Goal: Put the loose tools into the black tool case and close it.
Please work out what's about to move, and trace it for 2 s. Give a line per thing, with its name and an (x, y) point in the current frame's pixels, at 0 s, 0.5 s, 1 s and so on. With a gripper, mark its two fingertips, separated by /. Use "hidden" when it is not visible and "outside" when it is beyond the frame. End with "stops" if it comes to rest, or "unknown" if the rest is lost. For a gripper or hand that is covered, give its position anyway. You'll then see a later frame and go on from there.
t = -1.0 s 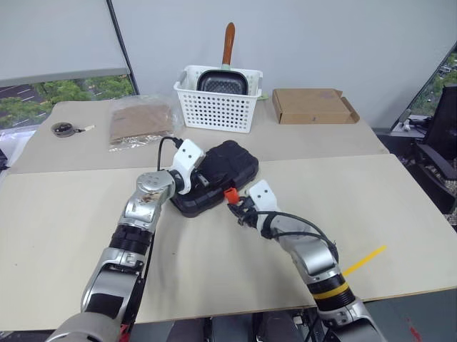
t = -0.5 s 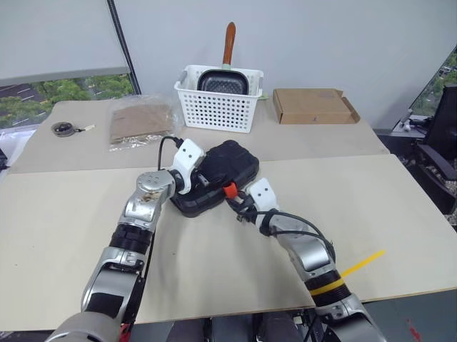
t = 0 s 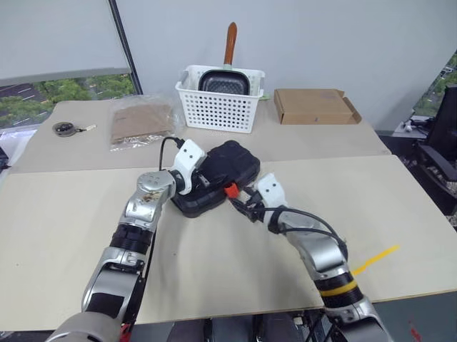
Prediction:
left gripper: (228, 175)/(225, 172) (225, 175)/(223, 172) (210, 190)/(202, 184) (188, 212)/(173, 203) (166, 235)/(143, 222)
right gripper: (228, 197)/(236, 185) (230, 191)/(233, 186) (243, 197)/(248, 191) (266, 208)/(275, 195) (289, 219)/(302, 200)

